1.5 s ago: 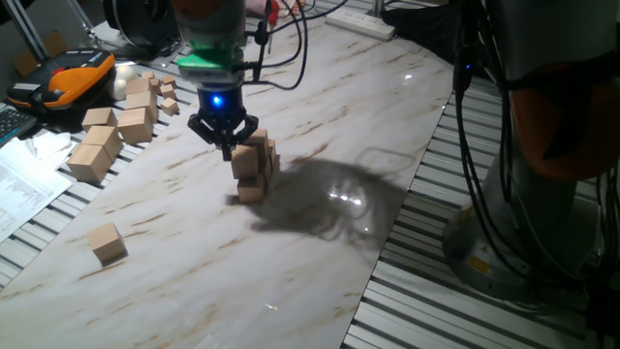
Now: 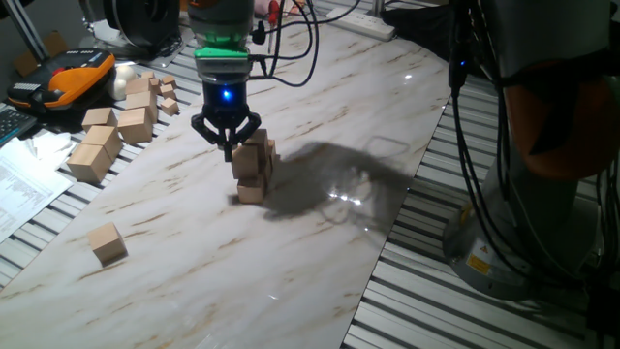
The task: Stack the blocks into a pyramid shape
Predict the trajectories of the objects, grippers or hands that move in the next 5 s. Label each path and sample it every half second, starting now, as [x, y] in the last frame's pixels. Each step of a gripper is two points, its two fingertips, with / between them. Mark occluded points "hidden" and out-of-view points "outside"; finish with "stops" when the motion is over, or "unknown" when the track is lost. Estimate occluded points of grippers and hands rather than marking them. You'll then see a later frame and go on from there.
gripper: [228, 158]/[228, 158] [206, 177]/[206, 177] [202, 184]/[202, 184] [205, 183]/[205, 183] [205, 182]/[205, 182] [205, 183]/[205, 183] [178, 188]/[178, 188] [147, 198]/[147, 198] [129, 207]/[134, 208] stops

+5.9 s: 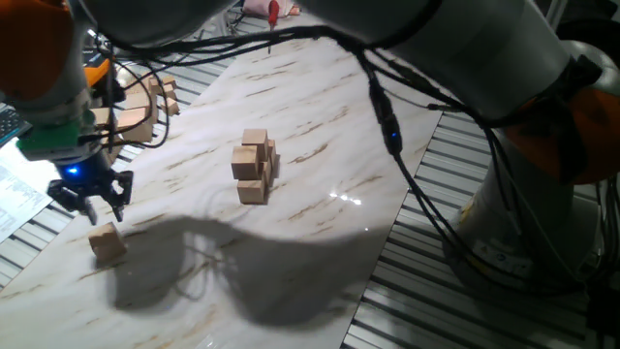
wooden cube: [107, 243] [107, 243] [107, 243] [107, 243] [107, 243] [106, 243] [105, 240] [109, 218] [126, 188] [132, 176] [138, 164]
gripper: [100, 219]/[118, 217] [77, 225]/[114, 220] [69, 229]/[117, 219] [69, 234]/[118, 222] [78, 242]/[116, 230] [79, 243]/[116, 230] [86, 241]/[111, 230] [89, 219]/[115, 209] [110, 187]/[135, 175] [124, 158]/[149, 148] [127, 152]/[153, 145]

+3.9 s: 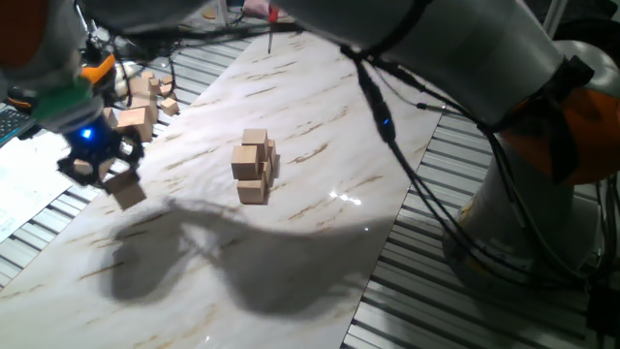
wooden cube: [125, 190] [131, 178] [137, 166] [142, 154] [154, 141] [166, 129] [172, 122] [169, 125] [179, 119] [197, 107] [207, 105]
gripper: [106, 194]/[131, 182] [121, 163]/[146, 152] [127, 152]/[153, 145] [128, 150]/[154, 146] [152, 135]/[178, 129] [169, 110]/[194, 105] [153, 119]/[179, 117] [153, 118]/[178, 118] [164, 114]/[189, 112] [186, 101]/[211, 98] [184, 98]/[209, 97]

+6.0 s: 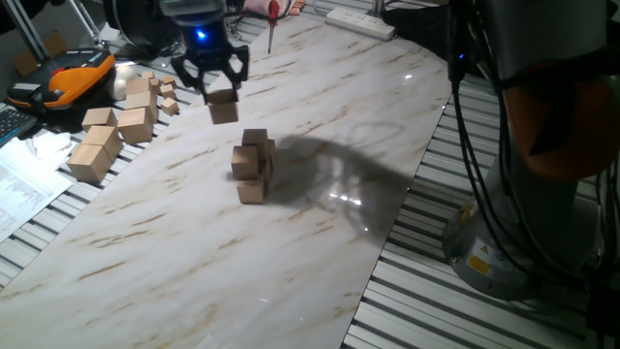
wooden cube: [223, 106] [233, 111] [234, 119] [233, 120] [233, 120] [243, 123] [248, 129] [249, 132] stops
gripper: [208, 101]/[233, 98] [221, 108]/[246, 105] [222, 115]/[246, 111] [221, 114]/[245, 113] [222, 114]/[246, 113] [234, 113]/[258, 111] [236, 124]/[259, 123] stops

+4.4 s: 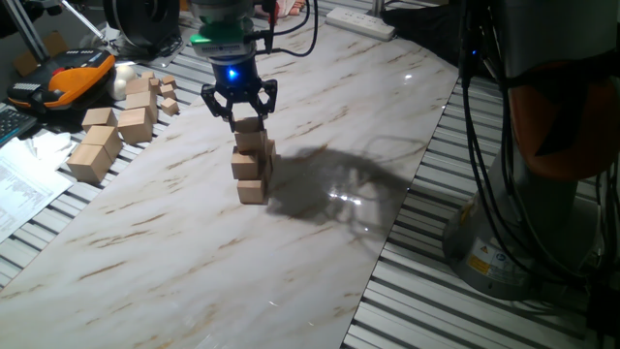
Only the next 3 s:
gripper: [236, 128]/[260, 127] [236, 128]/[260, 127] [230, 126]/[264, 124] [226, 113]/[260, 109] [233, 89]/[256, 85] [247, 85]/[252, 83] [249, 89]/[249, 89]

